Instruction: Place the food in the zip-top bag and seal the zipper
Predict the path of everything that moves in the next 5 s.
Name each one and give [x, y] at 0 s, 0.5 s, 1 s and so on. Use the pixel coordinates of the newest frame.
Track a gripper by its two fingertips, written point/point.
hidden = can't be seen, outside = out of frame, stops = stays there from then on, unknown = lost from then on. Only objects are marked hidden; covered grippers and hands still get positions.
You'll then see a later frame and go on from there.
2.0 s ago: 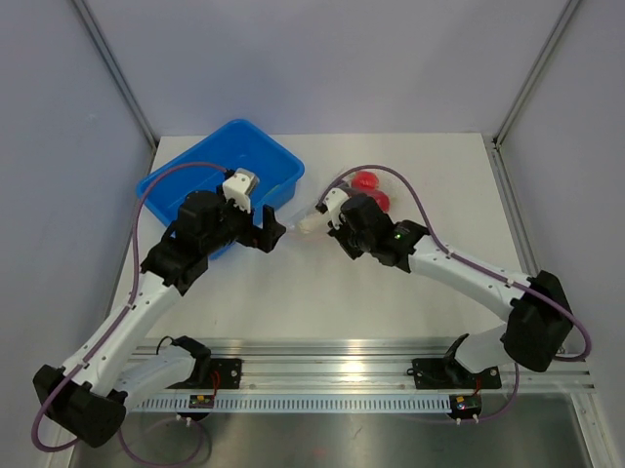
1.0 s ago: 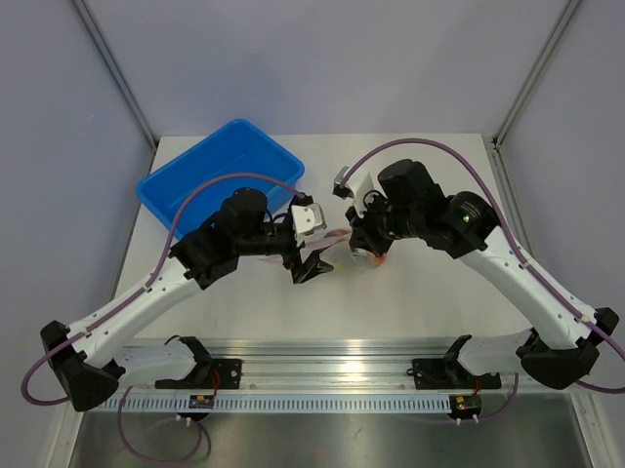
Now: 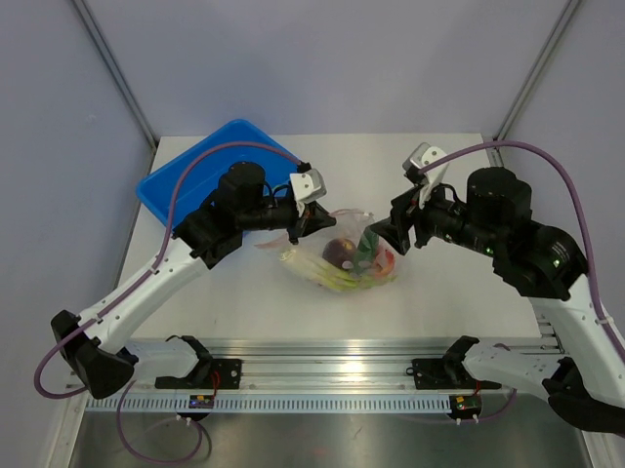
clear zip-top bag with food: [337, 253] [333, 248] [336, 250] [342, 253] [349, 256] stops
robot's left gripper: [336, 221]/[336, 221] [335, 222]/[335, 222] [336, 223]/[336, 223] [336, 194]/[344, 228] [357, 196]/[358, 218] [363, 207]/[362, 220] [363, 215]/[363, 218] stops
robot's right gripper: [371, 224]/[390, 201] [367, 223]/[381, 208] [365, 217]/[366, 215] [365, 219]/[365, 219] [361, 221]/[361, 221] stops

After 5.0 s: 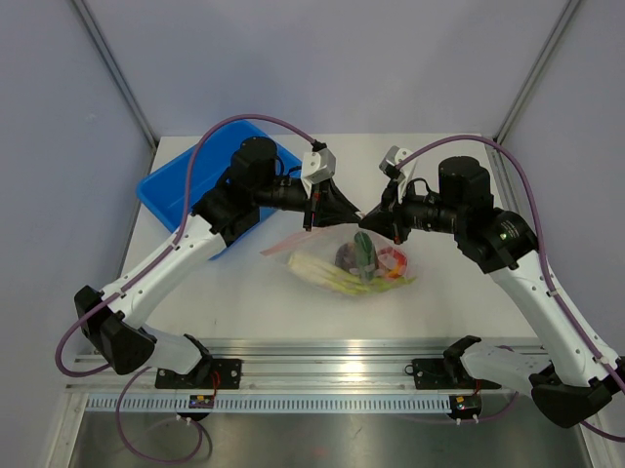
clear zip-top bag with food: [346, 257] [345, 258] [353, 253] [367, 243] [372, 235] [371, 228] [363, 236] [352, 255] stops
robot's left gripper: [361, 216]/[361, 218] [360, 217]/[360, 220] [360, 213]/[360, 216] [350, 214]/[350, 216] [320, 224]/[320, 226] [304, 234]/[305, 235] [300, 233]/[301, 235] [304, 228]/[305, 229] [303, 225]/[304, 227] stops
robot's right gripper: [360, 221]/[360, 221] [360, 222]/[362, 217] [364, 214]/[364, 214] [381, 196]/[381, 196] [396, 182]/[396, 182] [405, 177]/[405, 177] [409, 173]/[409, 173] [375, 195]/[397, 178] [330, 247]/[353, 216] [322, 257]/[347, 227] [340, 233]/[340, 233]

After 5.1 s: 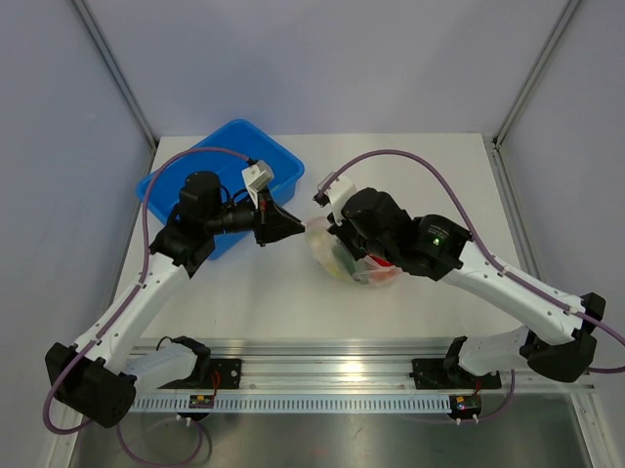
robot's left gripper: [303, 225]/[304, 226] [302, 223]/[302, 225] [301, 225]/[302, 226] [299, 228]/[300, 229] [290, 227]/[299, 243] [296, 227]/[302, 239] [299, 232]/[299, 232] [304, 234]/[304, 234] stops
robot's right gripper: [342, 234]/[342, 234] [343, 227]/[343, 227] [342, 228]/[342, 228] [339, 230]/[339, 230] [336, 229]/[336, 229] [335, 230]/[335, 230] [333, 231]/[333, 231] [325, 247]/[340, 212] [298, 236]/[305, 209] [298, 229]/[302, 213] [296, 233]/[298, 220]

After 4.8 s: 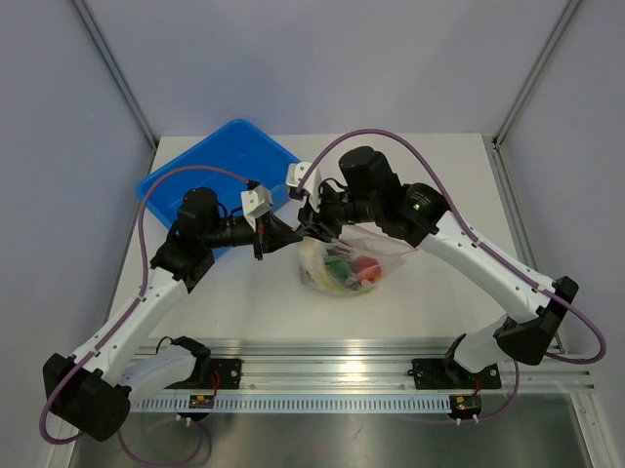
clear zip-top bag with food: [350, 258] [351, 259] [353, 259] [352, 259] [350, 260] [346, 258] [338, 256] [332, 254] stops
robot's left gripper: [304, 236]/[304, 236] [303, 236]/[303, 236] [305, 235]/[305, 235] [303, 235]/[303, 235] [300, 232]/[300, 232] [295, 227]/[295, 227] [289, 223]/[289, 223] [282, 217]/[282, 217] stops
robot's right gripper: [296, 231]/[299, 218] [297, 228]/[297, 228] [300, 227]/[300, 227] [301, 228]/[301, 228] [314, 232]/[314, 232] [330, 233]/[330, 233] [346, 236]/[346, 236] [363, 240]/[363, 240] [385, 247]/[385, 247] [397, 253]/[397, 253] [387, 264]/[409, 233]

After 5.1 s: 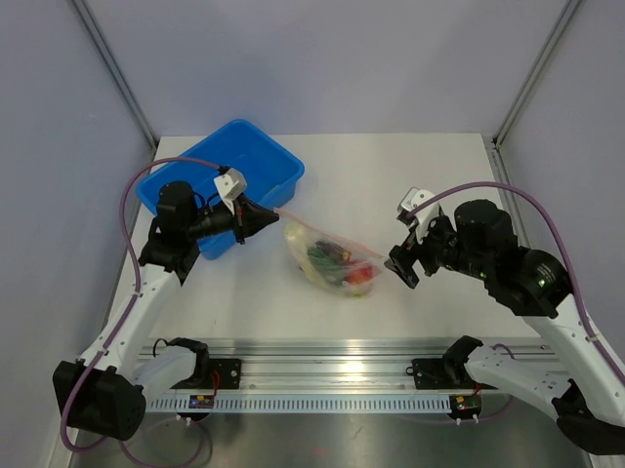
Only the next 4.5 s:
clear zip-top bag with food: [331, 255] [328, 256] [328, 256] [331, 256] [342, 222] [355, 205] [368, 233] [363, 263] stops
robot's left gripper: [279, 216]/[279, 216] [279, 215]/[279, 215] [280, 215]/[280, 215] [280, 213]/[280, 213] [287, 195]/[287, 195] [318, 135]/[318, 135] [286, 150]/[304, 162] [228, 138]/[260, 155] [211, 199]/[245, 205] [202, 228]/[236, 228]
robot's right gripper: [386, 261]/[409, 230] [374, 261]/[394, 229] [351, 267]/[365, 236] [342, 267]/[347, 254] [358, 227]/[358, 227] [390, 164]/[390, 164] [366, 245]/[380, 230] [367, 234]/[388, 215] [400, 217]/[437, 222] [403, 221]/[438, 232]

